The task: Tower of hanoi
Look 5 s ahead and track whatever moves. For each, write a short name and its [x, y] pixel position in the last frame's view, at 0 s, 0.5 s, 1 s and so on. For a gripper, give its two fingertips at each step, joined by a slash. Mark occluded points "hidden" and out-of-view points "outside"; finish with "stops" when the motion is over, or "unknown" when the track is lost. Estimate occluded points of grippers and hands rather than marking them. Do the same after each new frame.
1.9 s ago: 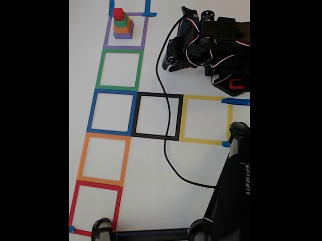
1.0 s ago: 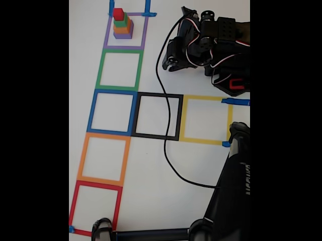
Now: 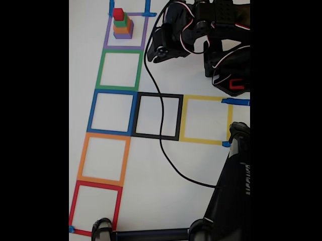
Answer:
black robot gripper: [149, 61]/[154, 62] [110, 15]/[109, 22] outside [122, 0]/[117, 2] [117, 0]/[109, 23] [118, 0]/[109, 23] [119, 0]/[108, 24] [118, 3]/[107, 26] [117, 5]/[106, 28] [117, 7]/[106, 29] [118, 7]/[109, 24]

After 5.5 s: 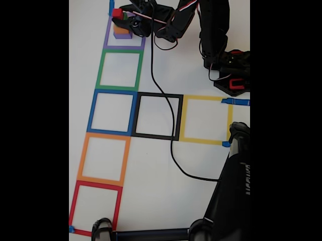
small red cube: [118, 15] [118, 12] [105, 4] hidden hidden [124, 25] [126, 53] [120, 58] [118, 62] [120, 63] [121, 64]
black robot gripper: [120, 8]/[113, 19] [119, 7]/[113, 17] [106, 2]/[100, 9] outside outside [124, 19]/[121, 32] [125, 48]/[123, 60] [120, 52]/[117, 64] [117, 57]/[115, 68] [119, 57]/[117, 70] [116, 56]/[114, 72]

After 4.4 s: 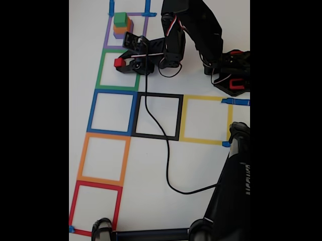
black robot gripper: [119, 57]/[117, 69] [118, 57]/[116, 73] [109, 50]/[106, 68] outside outside outside outside [129, 0]/[117, 16] [130, 0]/[116, 20] [131, 1]/[116, 25] [127, 5]/[114, 30]

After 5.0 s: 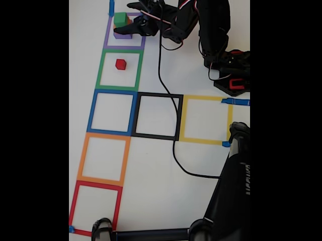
green cube: [121, 20] [121, 20] [121, 20] [121, 20] [120, 21] [120, 22] [112, 22] [110, 22] [132, 18] [141, 26] [133, 50]
black robot gripper: [127, 5]/[114, 30] [125, 7]/[113, 31] [123, 9]/[112, 32] [123, 11]/[111, 32] [123, 13]/[113, 30] [124, 16]/[115, 29] [116, 14]/[109, 30] [113, 12]/[107, 31] [135, 6]/[131, 30] [143, 13]/[141, 38] [134, 40]/[133, 61]

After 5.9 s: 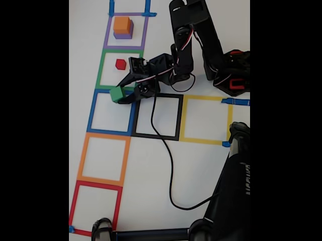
green cube: [118, 94] [117, 102] [119, 108] stops
black robot gripper: [117, 87]/[119, 102] [116, 95]/[118, 110] [116, 101]/[120, 116] [113, 88]/[115, 100] [110, 71]/[111, 79] [124, 32]/[124, 39] [146, 8]/[143, 22] [137, 24]/[131, 48] [125, 34]/[120, 59] [128, 41]/[123, 65] [124, 48]/[120, 71]

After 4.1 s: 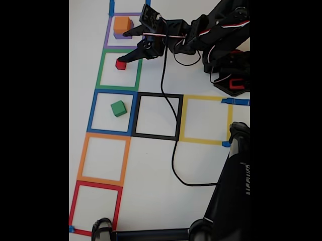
small red cube: [121, 64] [121, 64] [121, 64] [121, 64] [121, 64] [121, 64] [121, 62] [109, 59] [98, 53] [115, 39] [128, 41]
black robot gripper: [123, 35]/[118, 60] [129, 43]/[124, 67] [123, 49]/[119, 73] [119, 53]/[116, 75] [119, 54]/[116, 74] [119, 56]/[117, 71] [120, 57]/[117, 68] [108, 53]/[106, 64] [96, 47]/[94, 59] [112, 34]/[113, 49] [124, 35]/[127, 51]

